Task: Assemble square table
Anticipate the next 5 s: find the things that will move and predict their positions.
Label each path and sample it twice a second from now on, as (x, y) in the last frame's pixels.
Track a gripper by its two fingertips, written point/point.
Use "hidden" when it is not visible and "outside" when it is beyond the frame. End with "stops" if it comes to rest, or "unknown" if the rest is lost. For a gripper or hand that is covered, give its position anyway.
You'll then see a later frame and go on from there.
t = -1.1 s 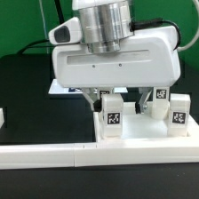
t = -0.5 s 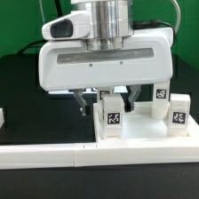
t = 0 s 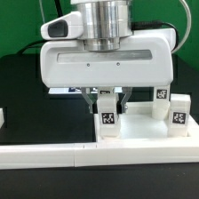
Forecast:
gripper: (100, 112)/(117, 112) (103, 110)/(113, 114) (112, 109)/(115, 114) (106, 108)/(129, 117) (95, 112)/(131, 115) (93, 114)/(130, 113) (105, 112)/(121, 114) (110, 111)/(119, 116) (117, 111)/(119, 118) (106, 110)/(134, 118) (98, 113)/(135, 114)

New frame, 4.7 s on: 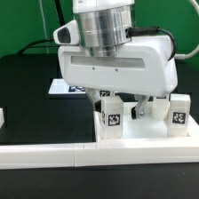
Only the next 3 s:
gripper: (103, 111)/(135, 117) (94, 114)/(134, 112) (90, 115)/(129, 112) (102, 113)/(119, 114) (106, 111)/(118, 115) (115, 111)/(114, 118) (115, 111)/(111, 118)

